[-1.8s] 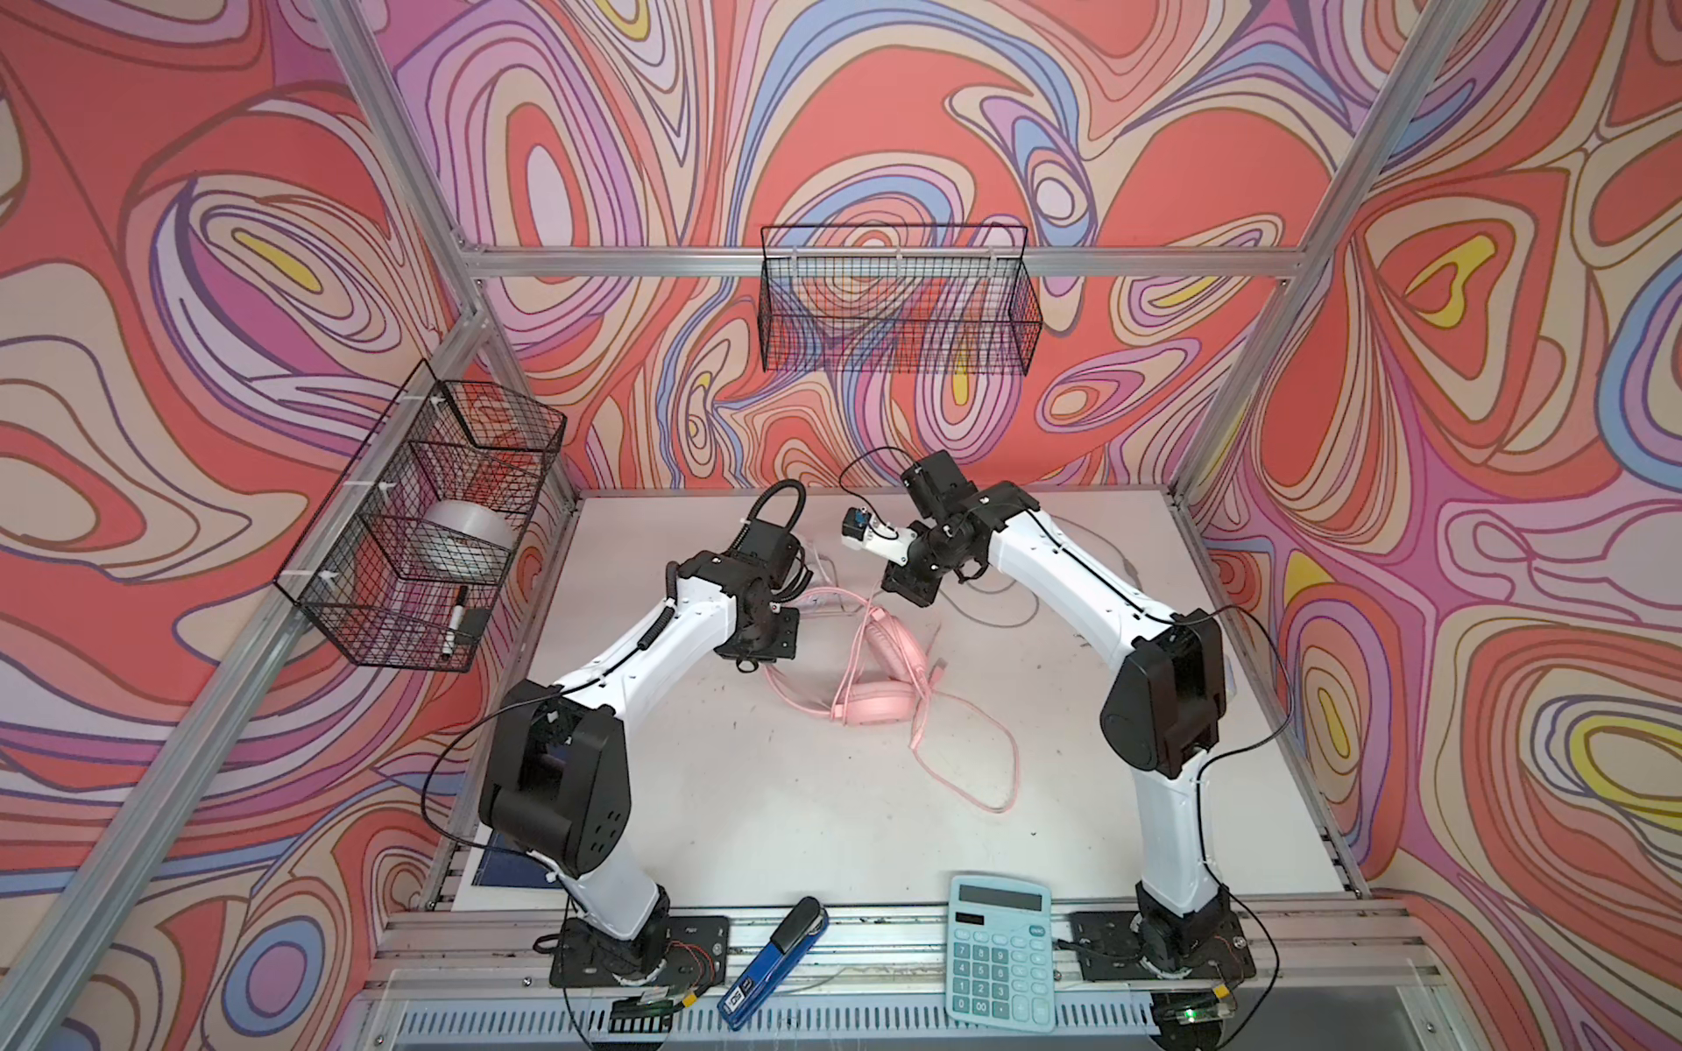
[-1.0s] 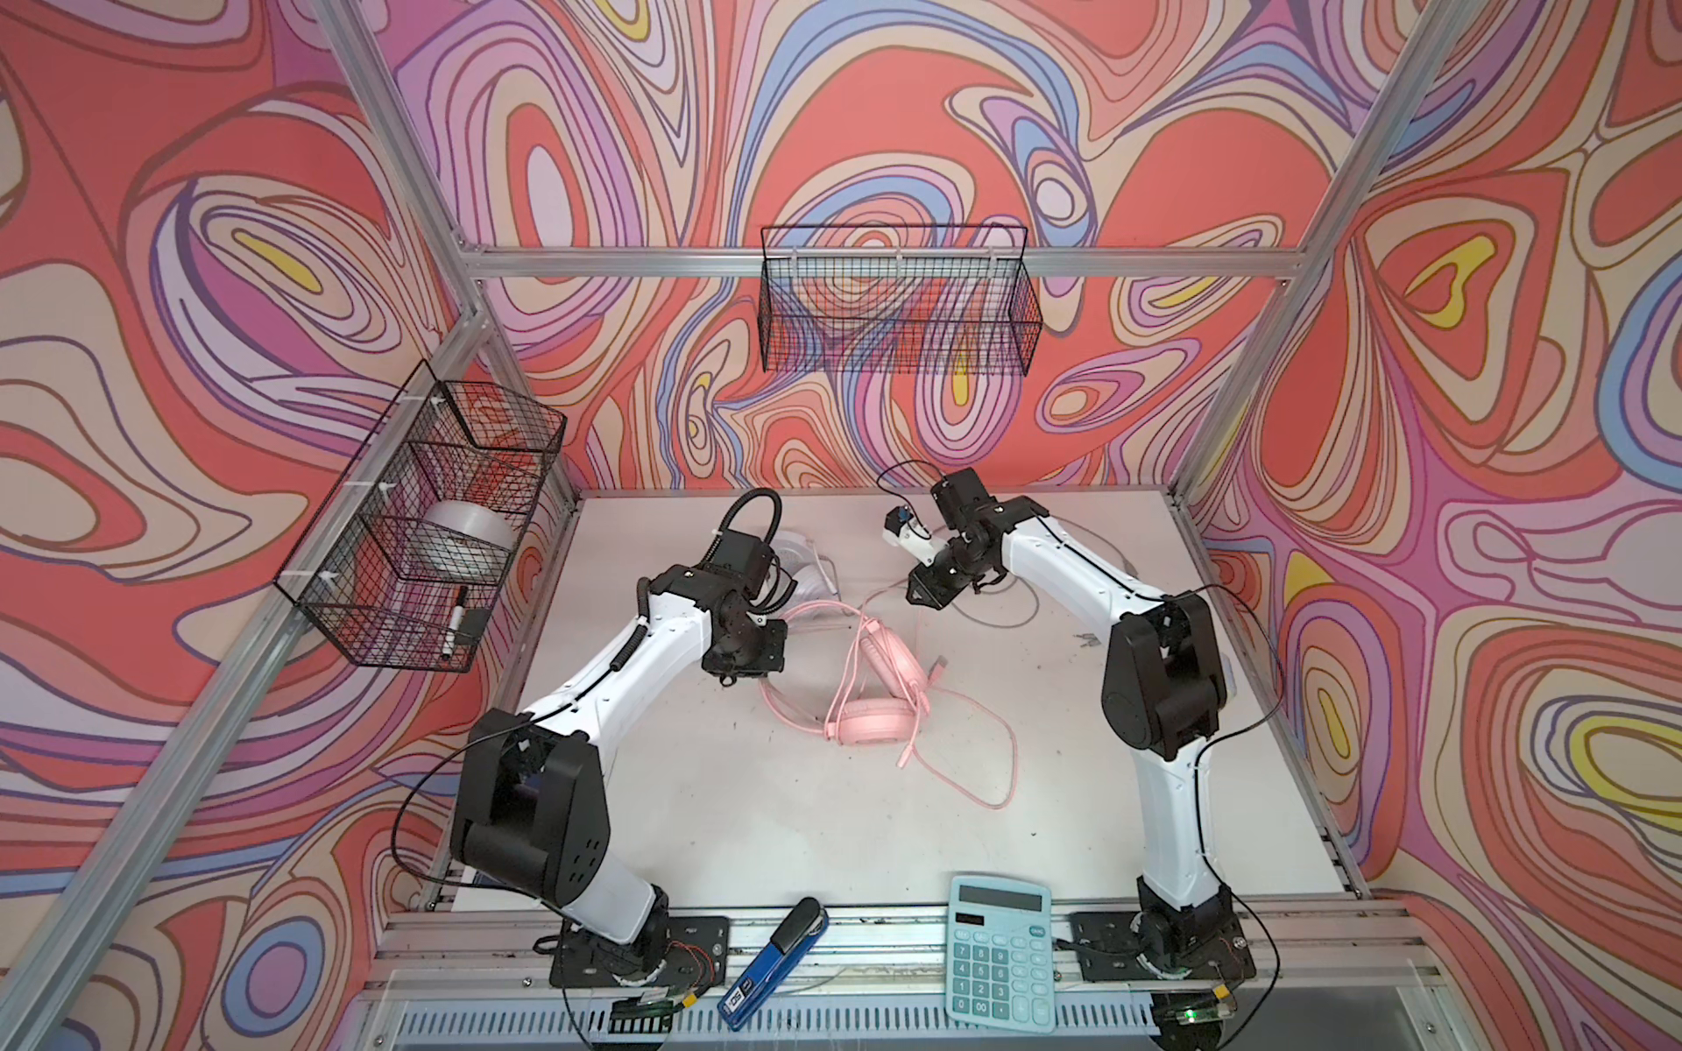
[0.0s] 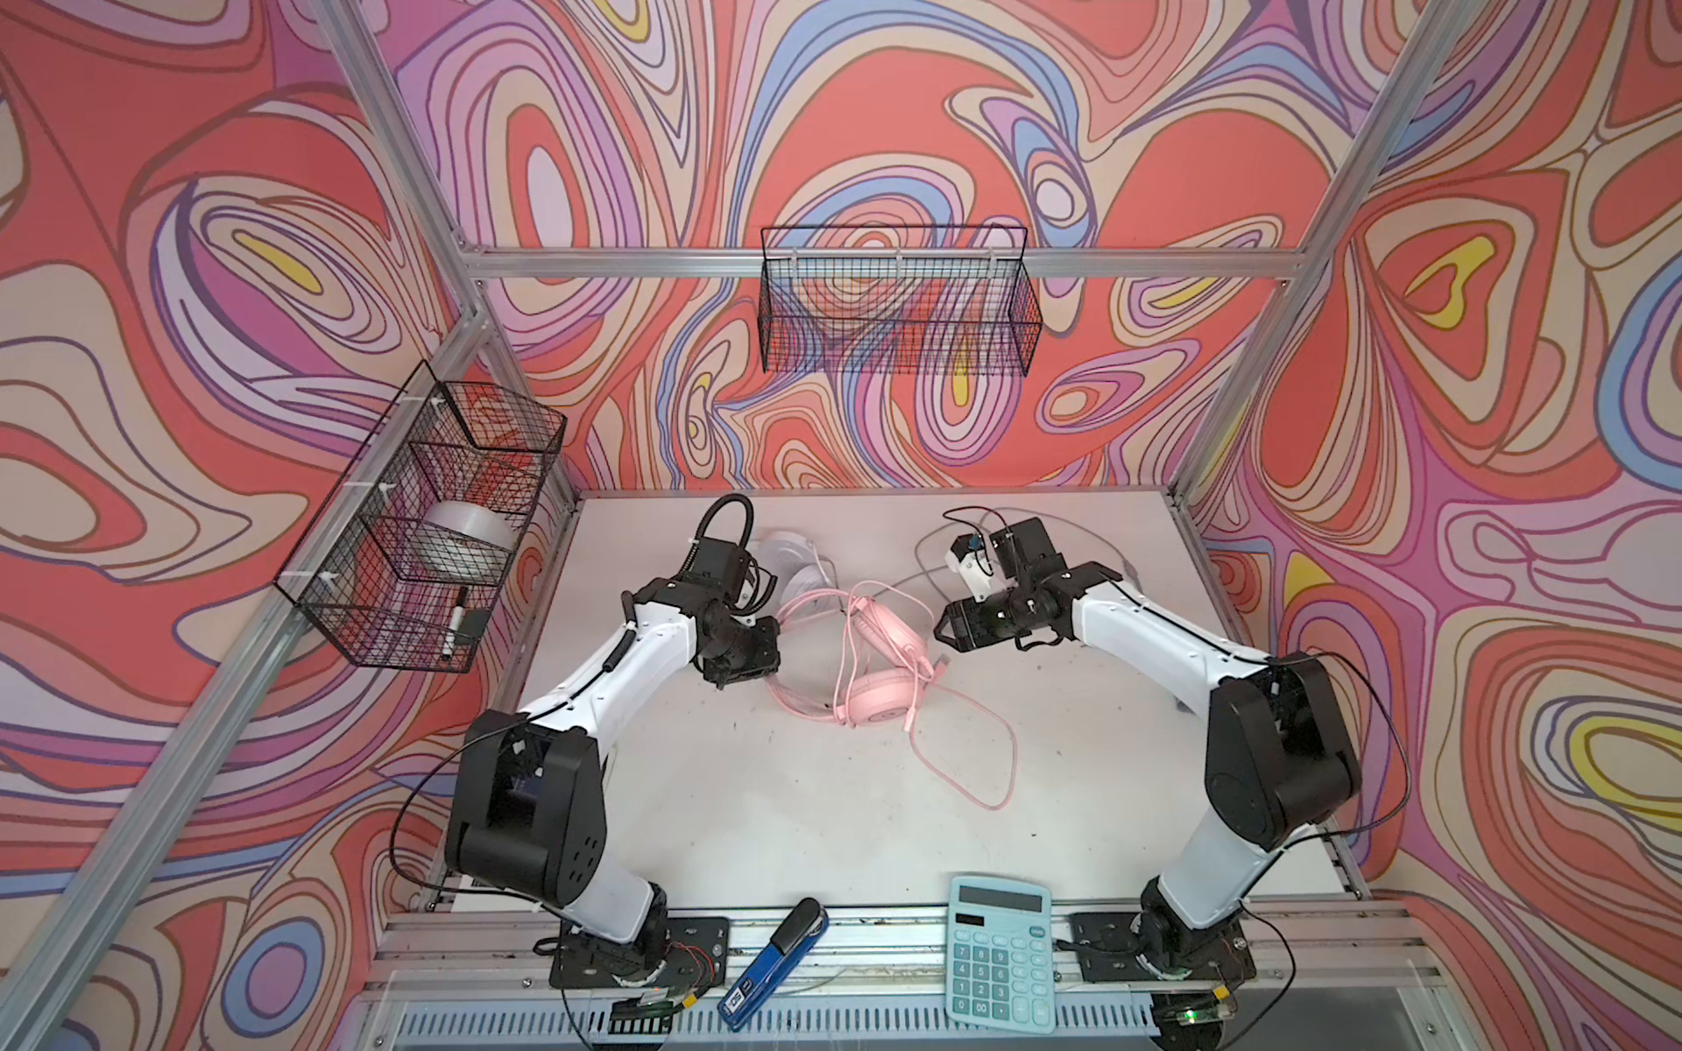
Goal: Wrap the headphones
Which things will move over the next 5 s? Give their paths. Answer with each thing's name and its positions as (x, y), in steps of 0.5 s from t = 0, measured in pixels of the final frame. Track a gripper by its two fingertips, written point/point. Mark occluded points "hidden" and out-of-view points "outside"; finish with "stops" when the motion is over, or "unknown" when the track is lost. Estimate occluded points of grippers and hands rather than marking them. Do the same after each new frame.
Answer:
pink headphones: (859, 657) (864, 650) (865, 649) (863, 652) (862, 654) (862, 654) (860, 650) (849, 641) (846, 625) stops
robot's right gripper: (937, 633)/(965, 625) (969, 689)/(999, 684) (943, 661)/(972, 670) (924, 658)/(951, 668) (939, 668)/(957, 672) (956, 673)/(964, 674) (965, 691)/(973, 693) (1014, 682)/(1023, 682) (971, 657)/(978, 653) (878, 656)/(882, 649) (807, 586)/(812, 579)

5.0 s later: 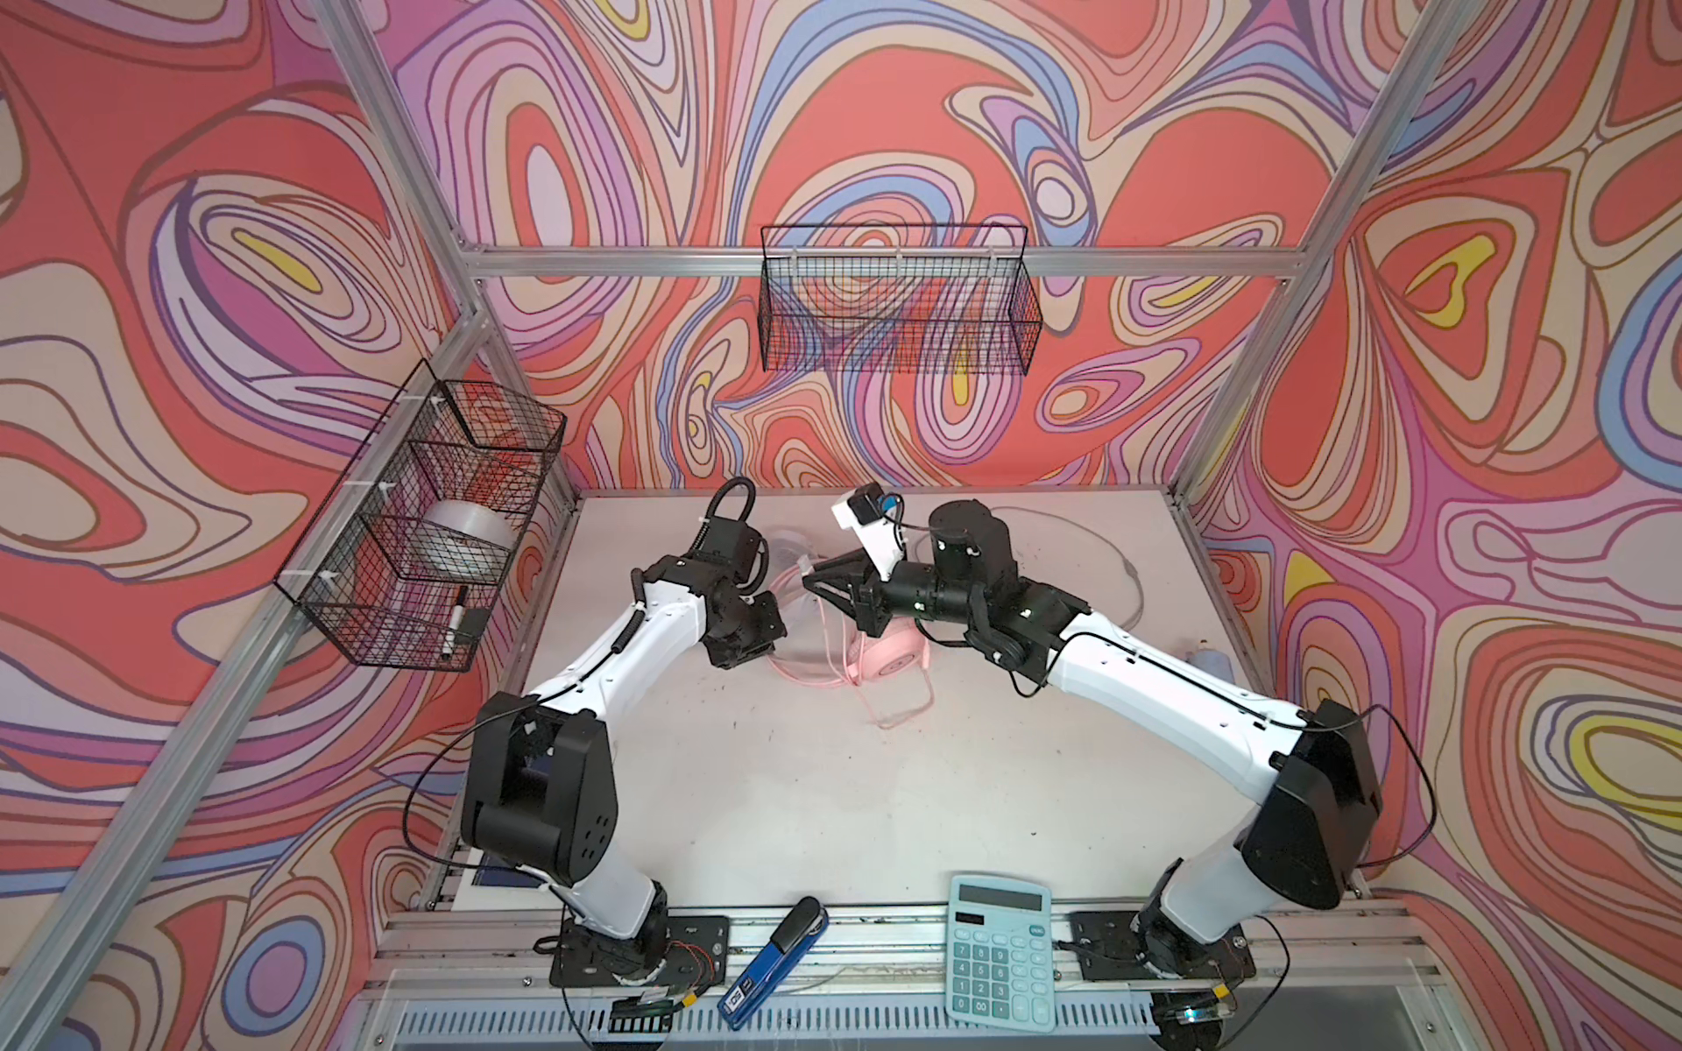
pink headphones: (849, 617) (867, 633) (873, 646) (875, 667) (867, 658) (858, 636) (849, 601) (840, 572) (838, 572) (847, 579) (851, 585)
robot's right gripper: (805, 579)/(810, 572) (848, 482)/(856, 478) (928, 449)/(936, 448) (967, 485)/(976, 484) (1009, 525)/(1017, 525) (1022, 556)/(1031, 555) (996, 568)/(1005, 567) (943, 597)/(951, 592) (909, 632)/(915, 625) (868, 642)/(873, 632) (842, 613)/(847, 605)

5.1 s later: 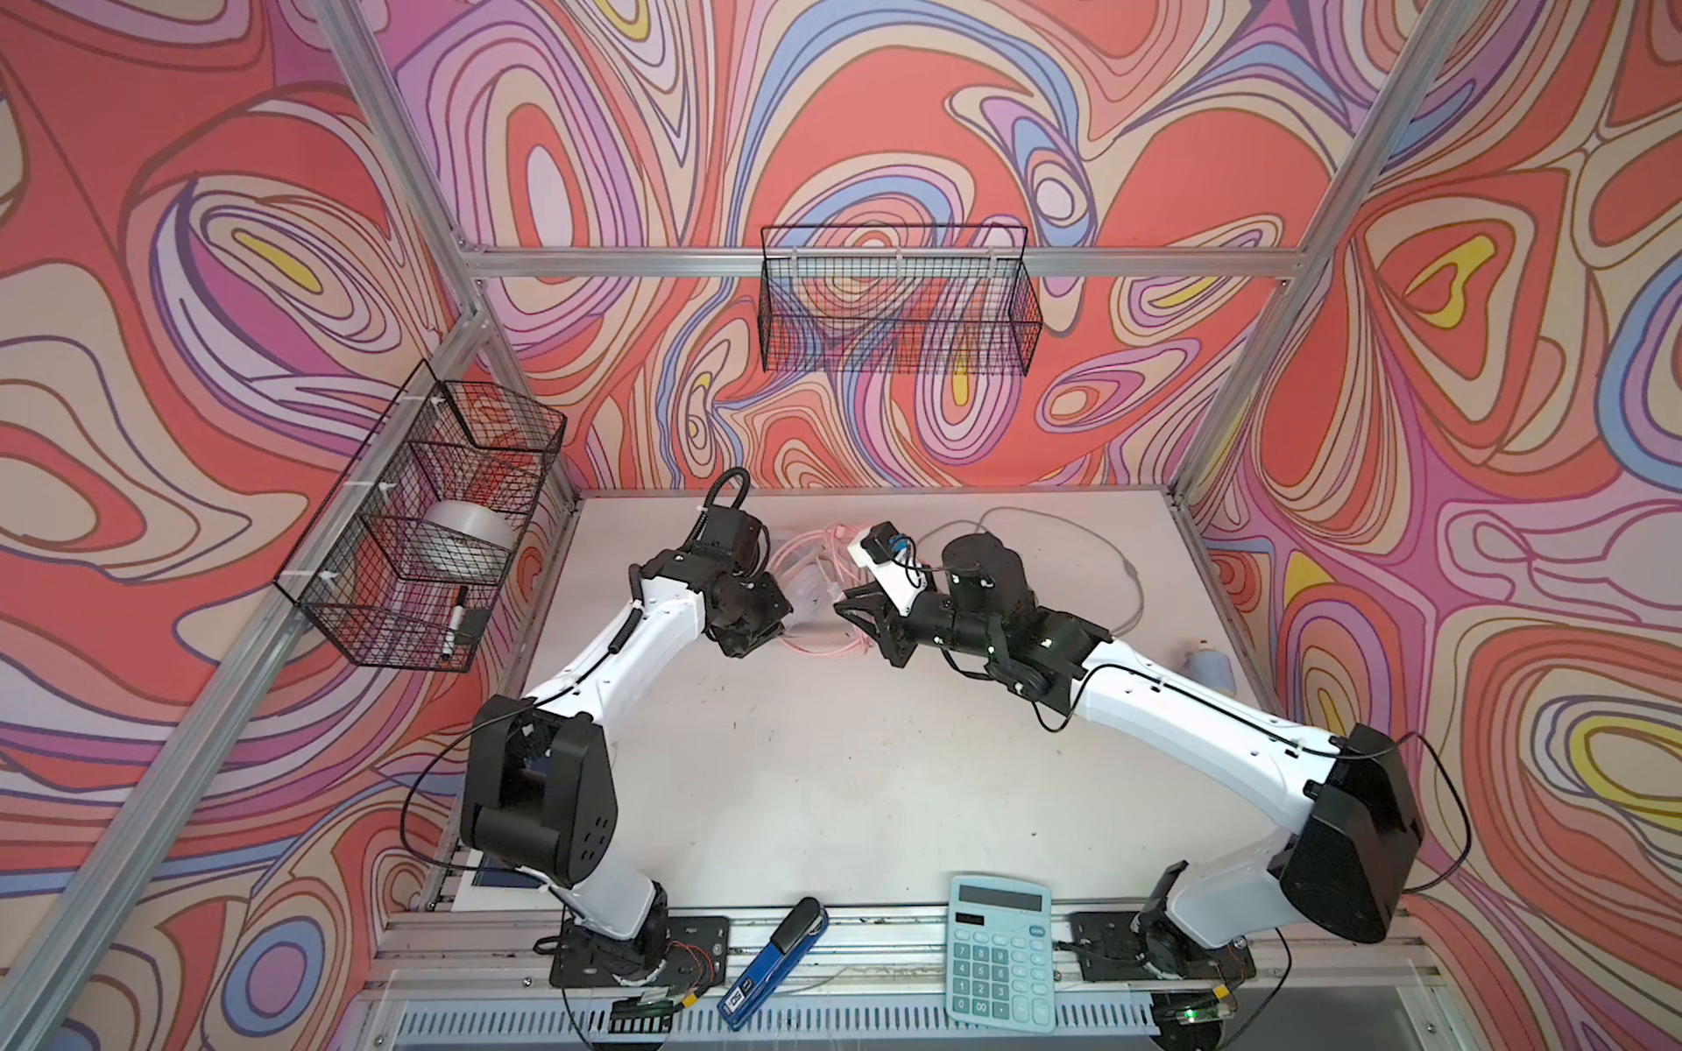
pink headphones: (851, 586) (851, 591) (851, 596) (852, 603) (855, 608) (857, 614) (857, 620) (857, 618) (857, 615) stops
robot's right gripper: (836, 606)/(842, 598) (822, 608)/(828, 602) (824, 626)/(831, 622) (821, 636)/(829, 633) (816, 642)/(832, 634) (828, 649)/(842, 642) (884, 691)/(897, 680) (881, 722)/(900, 710) (876, 730)/(895, 720) (867, 727)/(885, 718) (871, 723)/(882, 717)

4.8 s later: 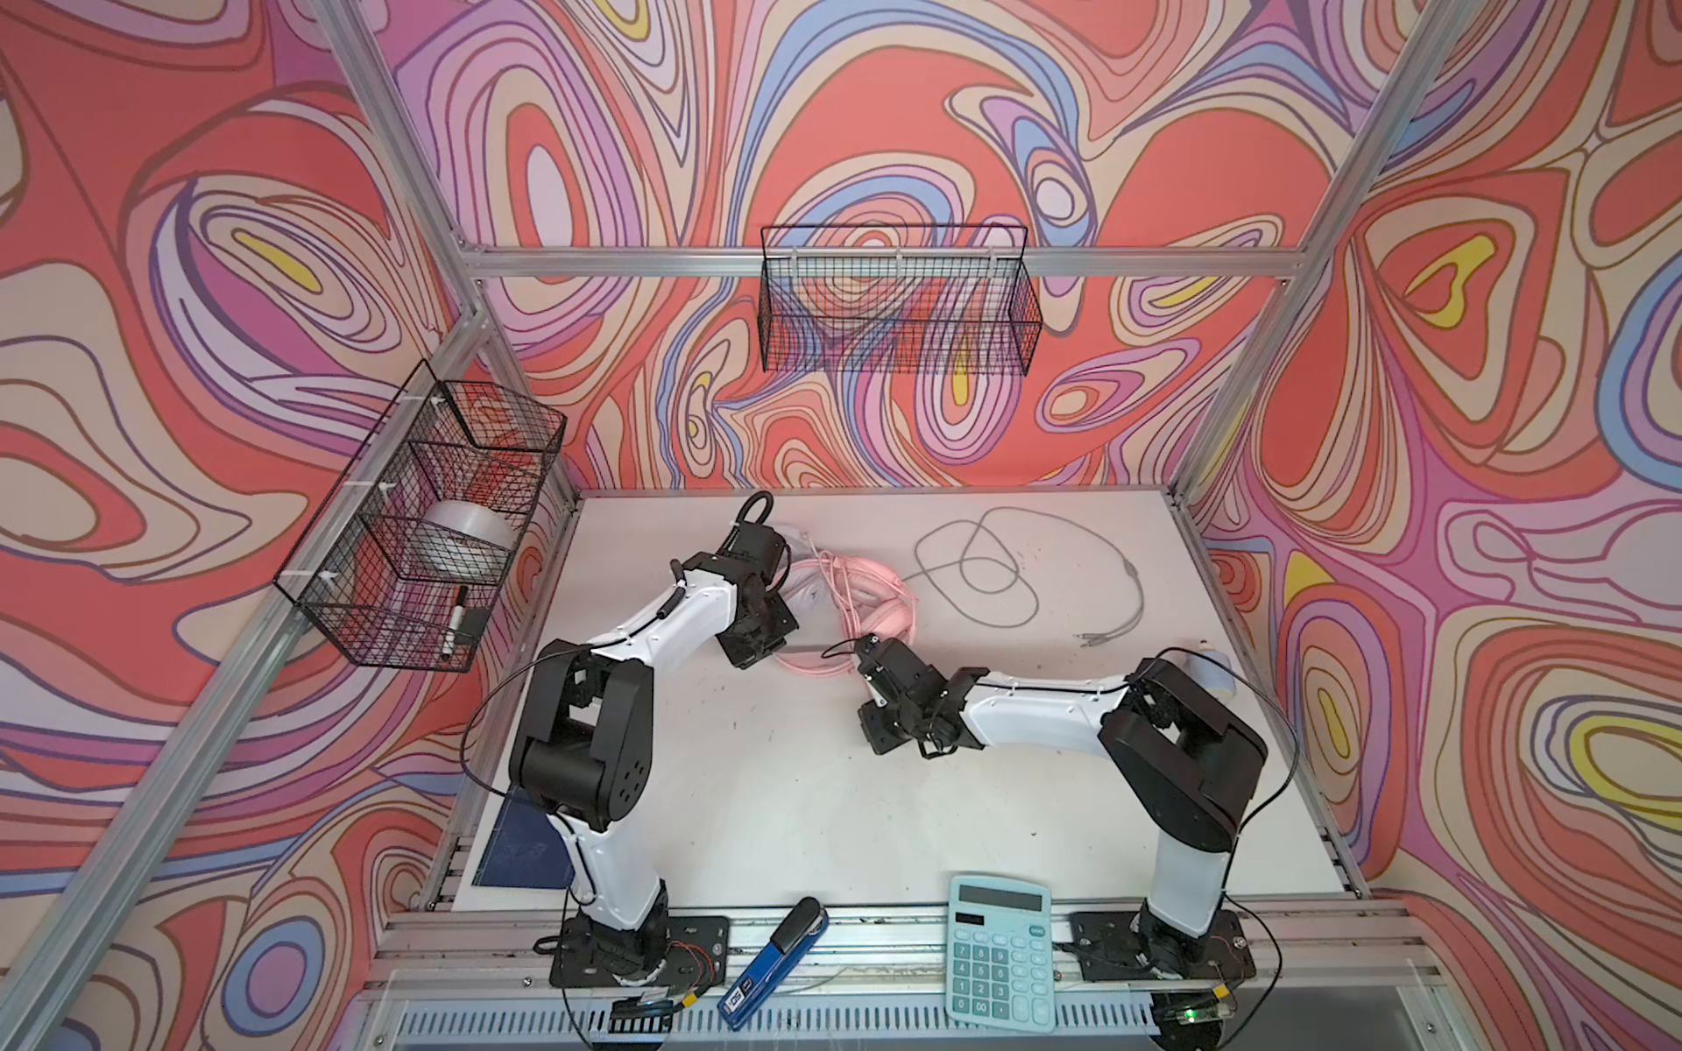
pink headphones: (849, 607) (849, 607) (856, 614) (871, 629) (884, 656) (885, 681) (886, 697) stops
robot's left gripper: (773, 650)/(775, 648) (773, 650)/(776, 648) (780, 654)/(782, 652) (791, 662)/(793, 660) (805, 676)/(808, 675) (811, 695)/(814, 694) (812, 720)/(815, 719) (812, 729)/(824, 725) (803, 726)/(835, 715) (775, 714)/(815, 696) (799, 732)/(802, 728)
robot's right gripper: (866, 724)/(882, 716) (875, 725)/(883, 722) (890, 729)/(897, 724) (915, 755)/(920, 747) (924, 748)/(927, 739) (908, 731)/(911, 722) (890, 719)/(894, 710) (879, 720)/(884, 713) stops

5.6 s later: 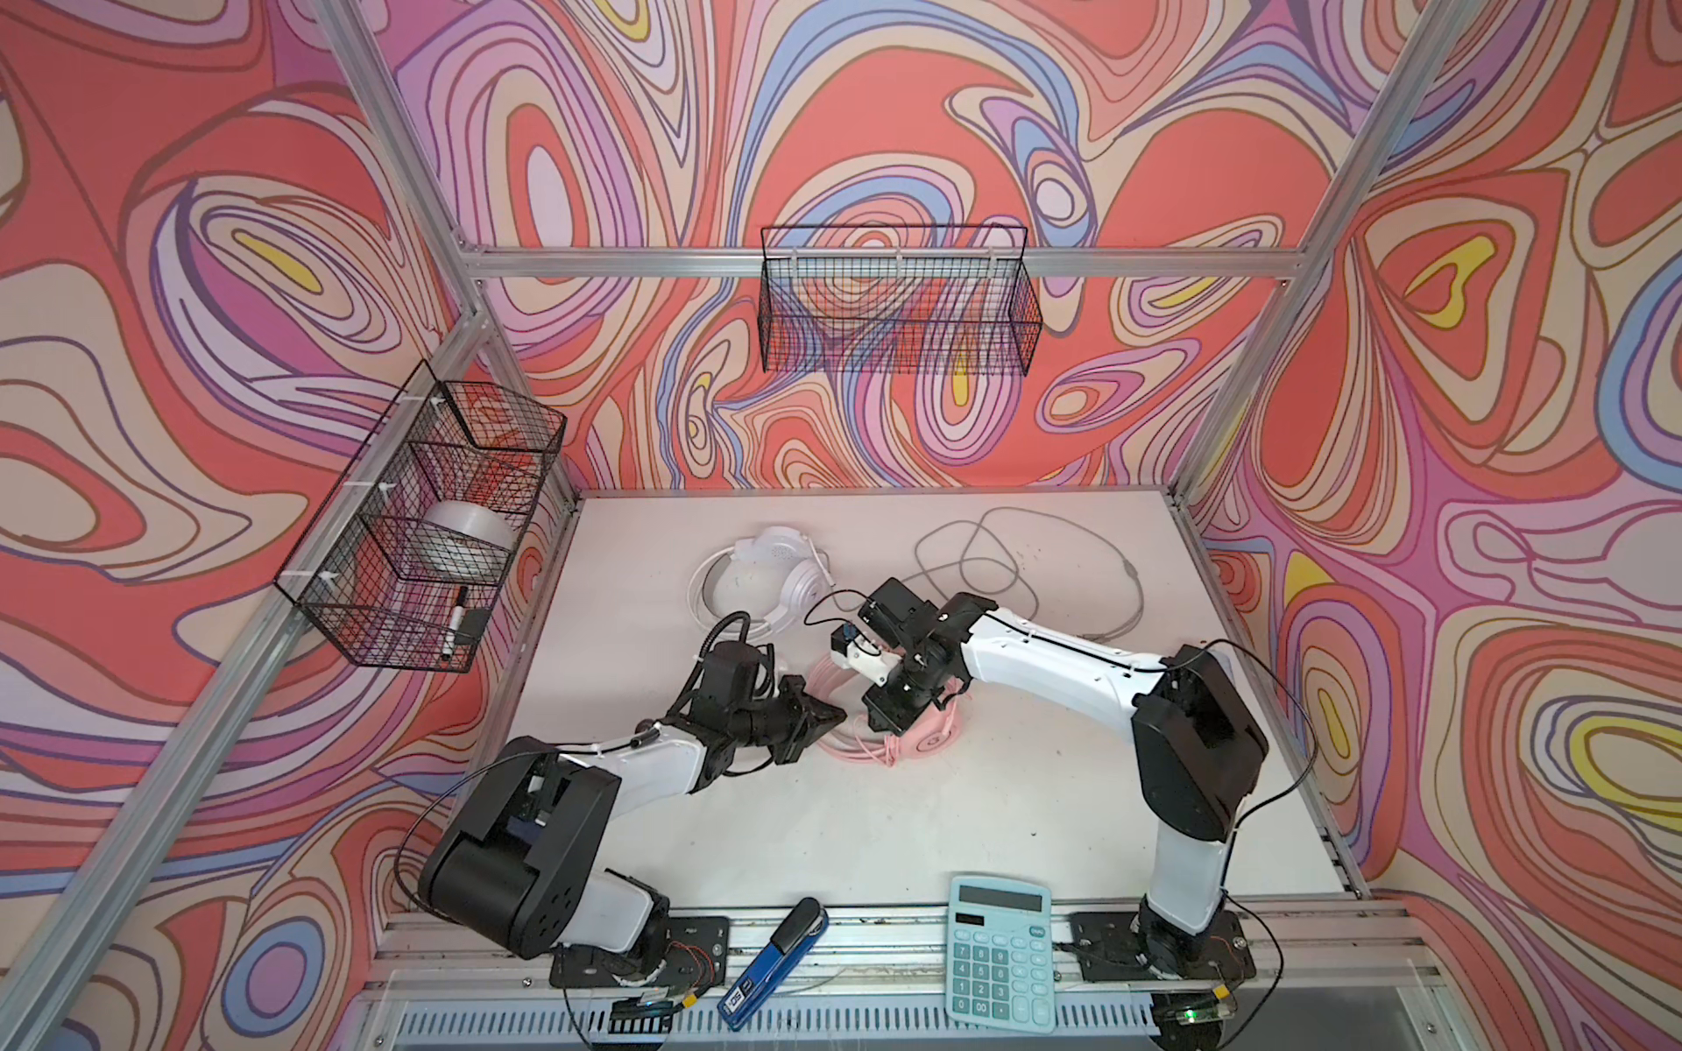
robot's left gripper: (844, 716)/(844, 716) (860, 709)/(861, 708) (863, 722)/(863, 721) (861, 729)/(861, 728) (860, 731)/(860, 730) (860, 732)/(860, 731) (852, 719)/(853, 719) (808, 675)/(815, 671) (723, 626)/(771, 604) (695, 635)/(750, 614) (699, 652)/(754, 629)
robot's right gripper: (875, 725)/(881, 719) (874, 725)/(880, 719) (876, 724)/(882, 719) (877, 723)/(884, 717) (871, 720)/(887, 707) (874, 704)/(896, 689) (881, 695)/(903, 681) (901, 655)/(935, 638) (910, 614)/(946, 607) (892, 638)/(925, 633) (898, 662)/(931, 659)

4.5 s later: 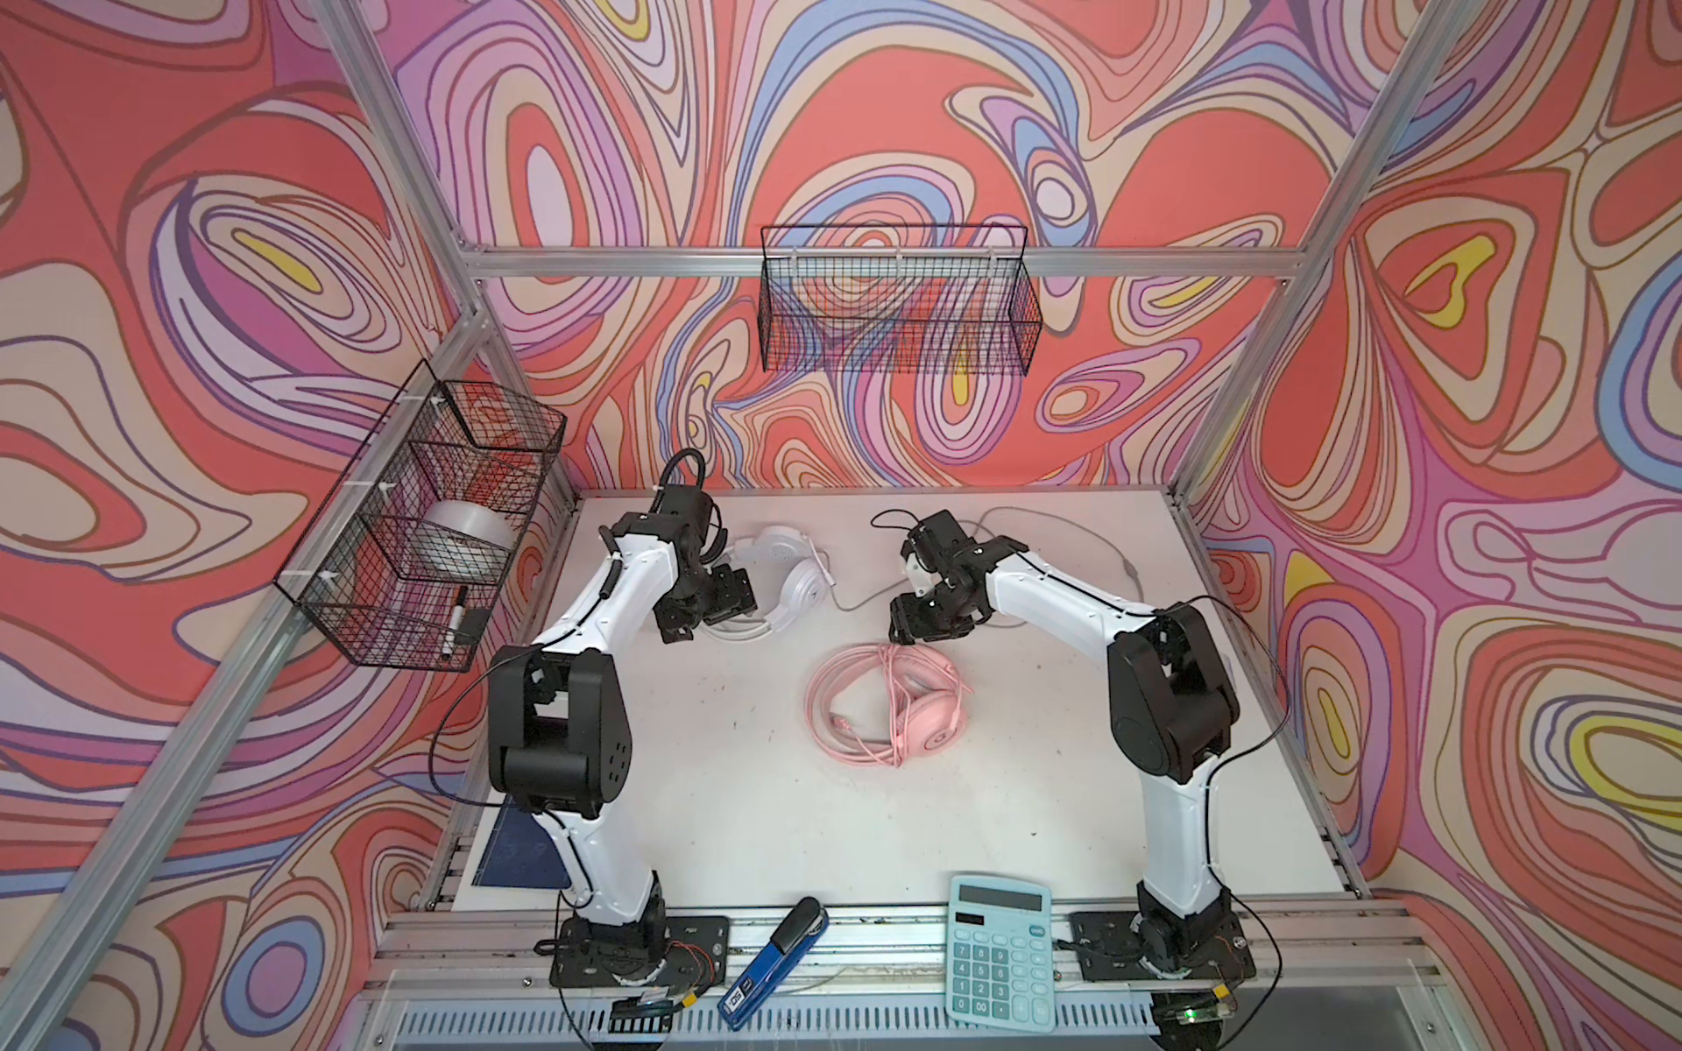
pink headphones: (886, 702) (895, 727) stops
white headphones: (767, 578) (767, 578) (767, 578) (767, 578) (767, 578) (760, 583) (765, 583) (776, 540) (786, 502) (789, 491) (791, 489)
robot's left gripper: (695, 635)/(750, 614) (699, 652)/(754, 629) (696, 630)/(750, 607) (684, 635)/(734, 614) (683, 626)/(722, 612) (689, 623)/(707, 616) (699, 619)/(701, 618) (701, 571)/(703, 570) (705, 523)/(708, 523) stops
robot's right gripper: (892, 638)/(925, 633) (898, 662)/(931, 659) (907, 650)/(943, 648) (914, 600)/(973, 591) (943, 595)/(1006, 584) (952, 597)/(1016, 585) (966, 597)/(1030, 585) (988, 594)/(1048, 576) (970, 634)/(1012, 591) (946, 625)/(973, 578) (927, 591)/(944, 551)

